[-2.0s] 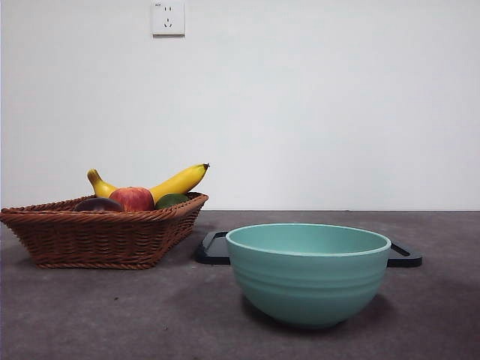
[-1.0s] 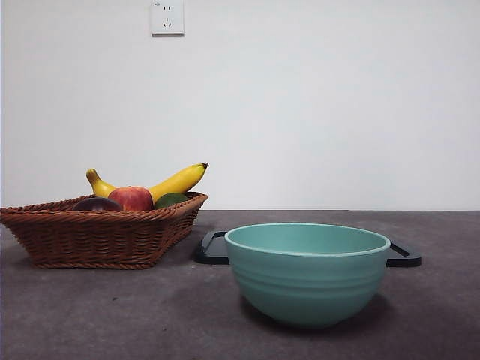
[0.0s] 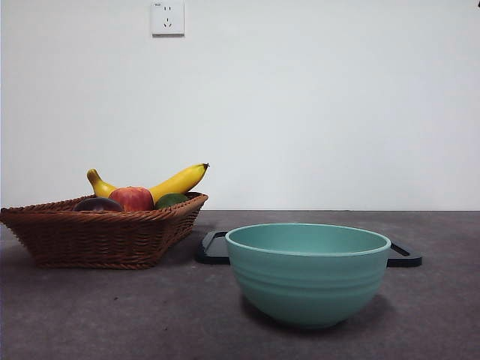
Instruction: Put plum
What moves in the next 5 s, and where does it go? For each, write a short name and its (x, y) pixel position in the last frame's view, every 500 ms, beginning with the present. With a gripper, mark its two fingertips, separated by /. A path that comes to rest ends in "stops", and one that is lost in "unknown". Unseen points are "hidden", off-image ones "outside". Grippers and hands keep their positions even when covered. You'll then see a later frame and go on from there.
dark red plum: (98, 220) (98, 220) (98, 220) (98, 220) (98, 220) (98, 216) (99, 198) (174, 98) (260, 134) (302, 246) (303, 263)
left gripper: outside outside outside (64, 120)/(115, 101) (72, 177)/(123, 164) (76, 219)/(126, 216) (78, 201)/(124, 201) (150, 114)/(200, 95) (236, 151)/(289, 136) (279, 250)/(333, 266) (285, 250)/(348, 262)

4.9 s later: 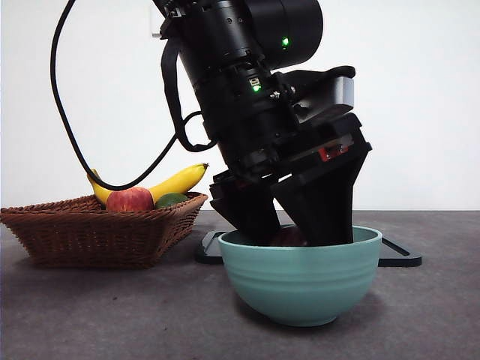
dark red plum: (302, 263) (309, 264) (309, 264) (309, 264) (309, 264) (309, 264) (309, 264) (311, 259) (298, 175) (297, 204) (299, 215)
teal bowl: (300, 273) (305, 274) (305, 274) (305, 274) (305, 274) (305, 274) (305, 274) (308, 268) (294, 181) (294, 210) (296, 221)
left gripper: (281, 261)/(344, 276) (307, 176)/(373, 161) outside (58, 22)/(78, 2) (19, 90)/(0, 41) (20, 89)/(0, 41) stops
right gripper: outside outside outside outside outside (374, 139)/(422, 174) (342, 230)/(373, 240) (340, 247)/(354, 248) (327, 171)/(336, 173) (322, 194)/(331, 196) (321, 169)/(341, 174)

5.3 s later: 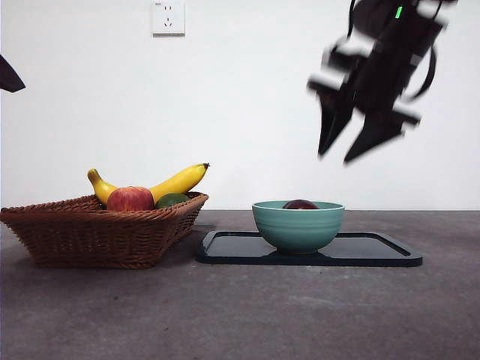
dark red plum: (300, 220) (300, 220) (300, 220) (300, 220) (300, 220) (300, 220) (300, 220) (300, 220) (300, 220) (300, 220) (303, 204)
left gripper: (24, 88)/(0, 41) (25, 87)/(0, 41) (27, 87)/(0, 40) (28, 86)/(0, 40) (92, 48)/(103, 7) (194, 65)/(234, 27) (244, 128)/(292, 103) (277, 198)/(327, 188) (281, 215)/(329, 207) (280, 219)/(325, 215) (282, 202)/(322, 197)
right gripper: (320, 156)/(346, 163) (396, 31)/(414, 44) (455, 0)/(464, 13) (469, 0)/(475, 12) stops

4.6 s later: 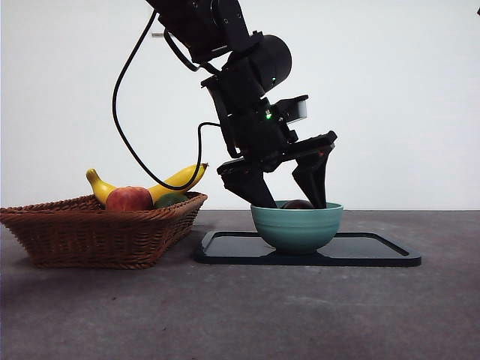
dark red plum: (300, 220) (304, 199) (284, 134) (201, 30) (128, 43) (116, 144) (100, 207) (95, 216) (92, 220) stops
left gripper: (280, 219)/(324, 216) (283, 196)/(322, 191) (264, 133)/(297, 122) (180, 31)/(213, 20) (104, 40)/(141, 37) (94, 138)/(132, 130) (78, 203)/(116, 198) (73, 211)/(116, 207) (78, 153)/(123, 142) (59, 54)/(88, 37) (37, 15)/(56, 0)
right gripper: (473, 0)/(478, 13) (473, 0)/(478, 13) (473, 0)/(478, 13) (473, 0)/(478, 12) (473, 0)/(478, 12) (473, 0)/(478, 12) (468, 0)/(474, 10) (461, 0)/(468, 7) (461, 0)/(468, 7) (459, 0)/(466, 7) (450, 0)/(459, 13)

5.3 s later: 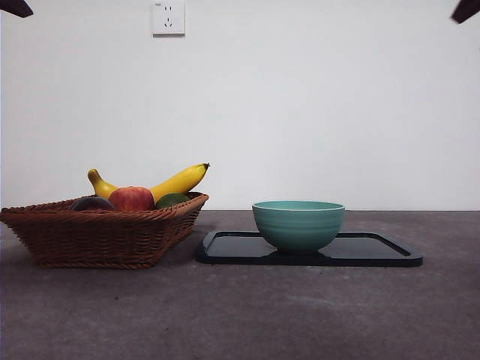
teal bowl: (298, 227) (298, 227) (298, 227) (298, 221) (305, 171) (327, 56) (315, 205) (308, 262) (305, 271) stops
right gripper: (442, 0)/(454, 20) (351, 102)/(388, 119) (325, 185)/(356, 193) (328, 211)/(343, 215) (339, 164)/(346, 166) (368, 49)/(378, 53) (352, 185)/(362, 186) (342, 239)/(355, 241) (336, 230)/(357, 234) (346, 113)/(377, 121) (405, 0)/(430, 2)

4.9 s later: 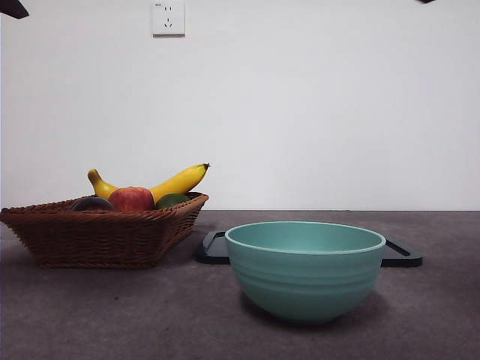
right gripper: (397, 0)/(424, 2) (434, 0)/(455, 3) outside outside outside outside outside outside outside outside outside

